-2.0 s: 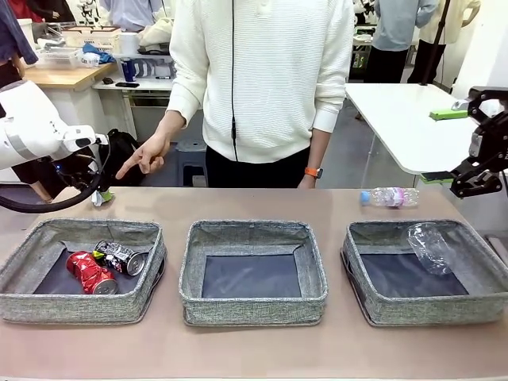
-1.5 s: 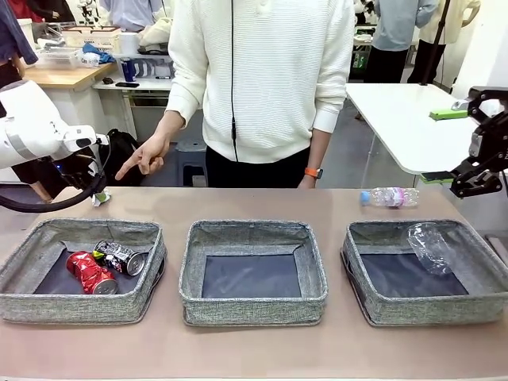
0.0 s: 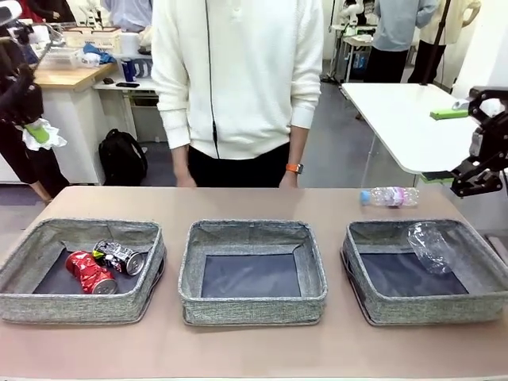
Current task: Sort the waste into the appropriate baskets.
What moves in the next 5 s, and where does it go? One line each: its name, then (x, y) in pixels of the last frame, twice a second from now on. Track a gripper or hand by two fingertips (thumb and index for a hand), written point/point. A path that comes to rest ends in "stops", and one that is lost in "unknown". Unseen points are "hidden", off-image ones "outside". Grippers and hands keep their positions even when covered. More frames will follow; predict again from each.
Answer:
crumpled white tissue: (44, 135) (51, 138) (103, 118) (202, 80) (254, 61) (267, 55) (275, 51) (275, 51) (275, 51) (275, 51) (270, 92)
hand on the left: (193, 195)/(189, 206) (189, 195)/(185, 206) (189, 194)/(184, 206) (197, 194)/(193, 205) (205, 194)/(200, 205) (209, 194)/(204, 205) (213, 192)/(211, 201) (217, 188)/(221, 191) (235, 179)/(236, 190) (243, 186)/(238, 202) (244, 189)/(238, 204)
hand on the right: (279, 191)/(284, 202) (278, 191)/(282, 202) (279, 191)/(284, 202) (286, 192)/(291, 203) (291, 193)/(296, 204) (294, 193)/(299, 204) stops
robot's left gripper: (45, 141)/(42, 141) (46, 143)/(43, 144) (95, 130)/(90, 131) (217, 83)/(211, 84) (270, 50)/(264, 52) (278, 51)/(272, 53) (277, 51)/(272, 52) (277, 51)/(272, 52) (277, 51)/(272, 52) (278, 51)/(272, 52) (277, 63)/(272, 64)

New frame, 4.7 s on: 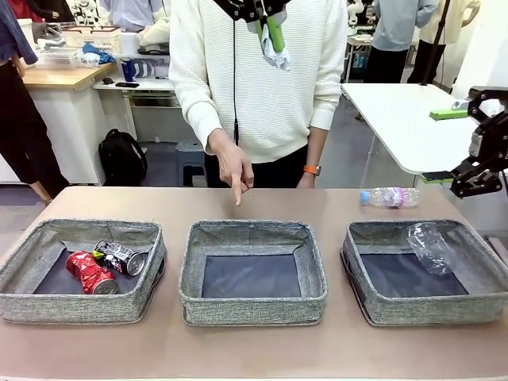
crumpled white tissue: (275, 51) (266, 120) (253, 177) (243, 231) (246, 273) (245, 289) stops
hand on the left: (244, 189)/(238, 205) (244, 189)/(238, 204) (244, 189)/(238, 204) (244, 189)/(238, 204) (243, 187)/(238, 201) (235, 184)/(231, 197) (205, 191)/(200, 203) (194, 194)/(190, 205) (191, 195)/(187, 206) (203, 195)/(198, 206) (209, 194)/(204, 206)
hand on the right: (297, 192)/(302, 203) (298, 192)/(302, 203) (298, 192)/(302, 203) (297, 192)/(302, 203) (296, 192)/(301, 203) (292, 192)/(297, 203) (282, 191)/(286, 202) (279, 190)/(283, 202) (279, 191)/(284, 202) (288, 191)/(293, 202) (299, 188)/(305, 194)
robot's left gripper: (278, 51)/(272, 52) (272, 104)/(266, 104) (249, 211)/(245, 209) (252, 222)/(234, 217) (256, 221)/(231, 213) (266, 212)/(221, 199) (211, 121)/(166, 133) (91, 77)/(59, 127) (94, 136)/(81, 190) (87, 119)/(72, 174) (87, 121)/(72, 175)

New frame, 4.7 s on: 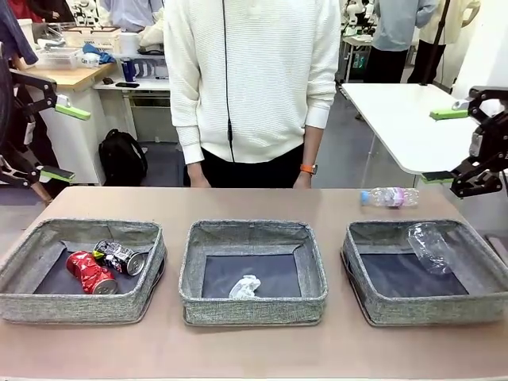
hand on the right: (293, 191)/(298, 202) (302, 187)/(310, 188) (317, 174)/(324, 181) (331, 168)/(349, 176) (344, 162)/(375, 172) stops
robot's right gripper: (425, 176)/(432, 117) (425, 176)/(432, 117) (425, 176)/(432, 117) (425, 176)/(432, 117) (431, 214)/(419, 169) (461, 195)/(434, 191) (462, 185)/(436, 186) (434, 173)/(429, 187) (427, 171)/(426, 186) (406, 169)/(412, 187) (398, 179)/(406, 196)

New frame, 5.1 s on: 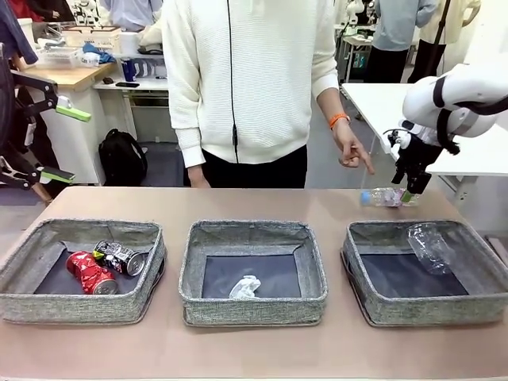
clear plastic bottle with blue cap: (391, 197) (391, 198) (392, 199) (392, 201) (396, 197) (407, 184) (446, 180) (454, 179) (424, 154) (368, 123) (335, 99)
hand on the left: (210, 195)/(206, 207) (210, 195)/(205, 207) (210, 195)/(205, 207) (210, 195)/(205, 207) (209, 195)/(204, 207) (207, 195)/(202, 207) (198, 196)/(193, 208) (189, 196)/(184, 208) (185, 196)/(180, 208) (188, 197)/(183, 209) (196, 196)/(191, 208)
hand on the right: (344, 163)/(373, 174) (344, 163)/(372, 174) (344, 163)/(373, 174) (344, 163)/(372, 174) (344, 163)/(372, 174) (343, 163)/(368, 173) (307, 186)/(316, 194) (286, 191)/(292, 201) (283, 191)/(288, 202) (285, 193)/(290, 204) (290, 193)/(295, 204)
robot's right gripper: (397, 181)/(405, 198) (394, 190)/(402, 205) (395, 190)/(403, 205) (397, 195)/(404, 206) (399, 198)/(403, 204) (405, 191)/(407, 197) (463, 172)/(459, 176) (464, 181)/(458, 185) (435, 158)/(422, 160) (376, 124)/(356, 123) (314, 94)/(293, 94)

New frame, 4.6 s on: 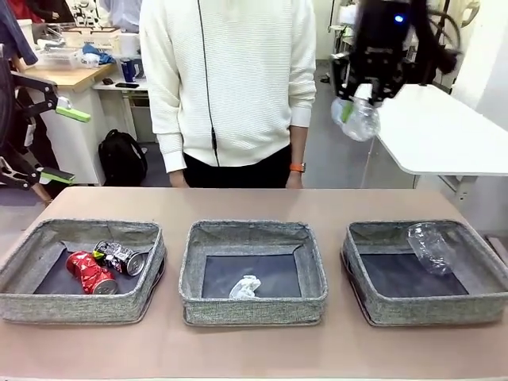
clear plastic bottle with blue cap: (356, 117) (330, 94) (303, 71) (292, 63) (292, 66) (292, 66) (292, 66) (292, 66) (304, 69) (370, 97) (432, 172)
hand on the left: (189, 197)/(184, 209) (198, 196)/(193, 208) (206, 196)/(201, 207) (210, 195)/(205, 207) stops
hand on the right: (286, 193)/(291, 204) (291, 193)/(296, 204) (297, 192)/(301, 203) (299, 192)/(303, 203) (299, 192)/(303, 203) (299, 182)/(299, 190) (298, 170)/(294, 175) (330, 168)/(363, 188) (332, 169)/(364, 190) stops
robot's right gripper: (363, 118)/(343, 117) (309, 90)/(288, 91) (303, 63)/(281, 64) (303, 70)/(281, 70) (303, 70)/(281, 70) (303, 70)/(281, 70) (303, 70)/(281, 70) (303, 70)/(281, 70) (303, 70)/(281, 70) (386, 93)/(367, 97) (441, 179)/(425, 183)

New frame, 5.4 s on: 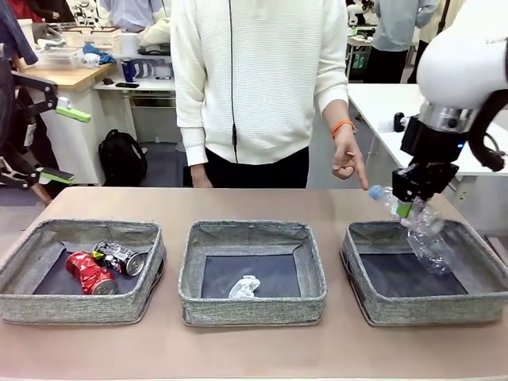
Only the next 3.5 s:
clear plastic bottle with blue cap: (409, 210) (409, 238) (410, 267) (412, 272) (416, 271) stops
hand on the left: (212, 194)/(207, 206) (212, 194)/(207, 206) (211, 194)/(206, 206) (205, 194)/(200, 206) (196, 194)/(191, 206) (190, 195)/(186, 207) (191, 195)/(186, 207) (194, 195)/(190, 207)
hand on the right: (334, 167)/(366, 189) (334, 167)/(366, 189) (333, 166)/(365, 188) (319, 174)/(342, 192) (301, 184)/(313, 197) (288, 191)/(294, 201) (286, 192)/(291, 204) (286, 193)/(291, 204)
robot's right gripper: (418, 212)/(404, 215) (426, 216)/(403, 220) (431, 213)/(401, 219) (430, 207)/(396, 212) (387, 140)/(365, 105) (386, 145)/(364, 112) (387, 142)/(365, 108) (394, 128)/(402, 74)

